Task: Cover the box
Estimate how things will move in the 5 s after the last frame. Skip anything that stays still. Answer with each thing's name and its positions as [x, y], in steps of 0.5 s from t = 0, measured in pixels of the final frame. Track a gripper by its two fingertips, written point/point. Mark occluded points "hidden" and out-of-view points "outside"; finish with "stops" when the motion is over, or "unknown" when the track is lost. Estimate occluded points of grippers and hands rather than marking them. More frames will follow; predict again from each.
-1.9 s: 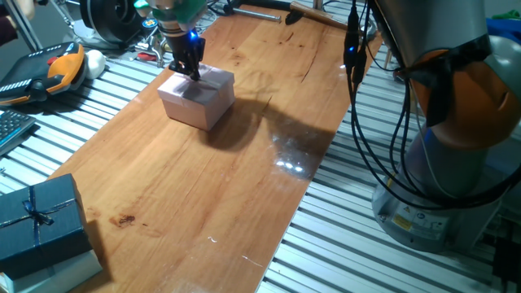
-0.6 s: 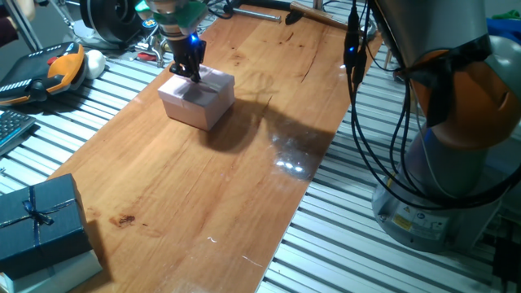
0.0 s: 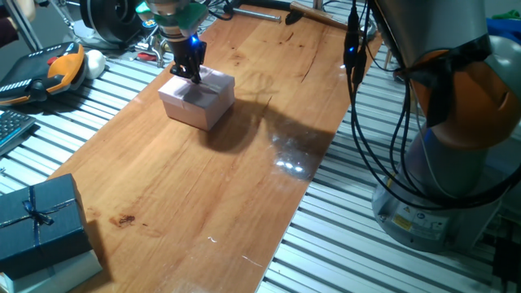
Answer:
black robot gripper: [196, 84]/[199, 81] [197, 85]/[199, 83] [195, 87]/[201, 81] [192, 90]/[204, 78] [194, 86]/[202, 79] [197, 83]/[200, 79] [196, 85]/[200, 82] [196, 84]/[199, 82] [196, 81]/[199, 78] [198, 72]/[201, 70] [200, 65]/[204, 63]

